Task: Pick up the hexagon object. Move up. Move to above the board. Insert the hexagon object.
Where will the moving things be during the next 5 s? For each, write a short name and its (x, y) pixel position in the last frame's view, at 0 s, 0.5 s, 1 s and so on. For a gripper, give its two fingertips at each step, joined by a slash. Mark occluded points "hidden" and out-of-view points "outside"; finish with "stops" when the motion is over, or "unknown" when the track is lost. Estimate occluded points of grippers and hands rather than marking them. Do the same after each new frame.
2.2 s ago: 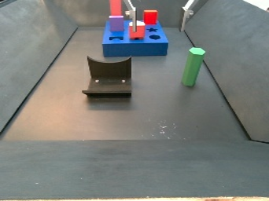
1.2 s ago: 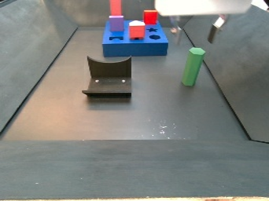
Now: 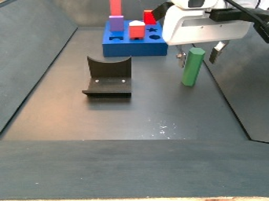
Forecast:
green hexagonal peg: (193, 67) (195, 65) (195, 65) (194, 58) (196, 41) (195, 19) (194, 1) hidden hidden hidden hidden
gripper: (183, 66)/(210, 62) (189, 64)/(201, 62) (188, 63)/(201, 62) (189, 56)/(201, 54) (190, 37)/(203, 37) (188, 12)/(203, 12) outside outside outside outside outside

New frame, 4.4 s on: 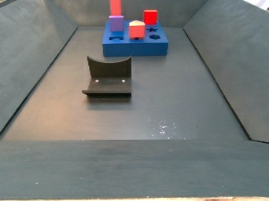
green hexagonal peg: hidden hidden hidden (153, 1) (154, 7) (156, 16) (156, 22) (156, 23) (157, 23) (157, 24) (155, 28)
gripper: outside outside outside outside (149, 1)/(161, 1) (150, 12)/(161, 13) (151, 19)/(161, 19) (151, 20)/(162, 20) (151, 20)/(162, 20) (152, 20)/(162, 19) (150, 29)/(160, 28)

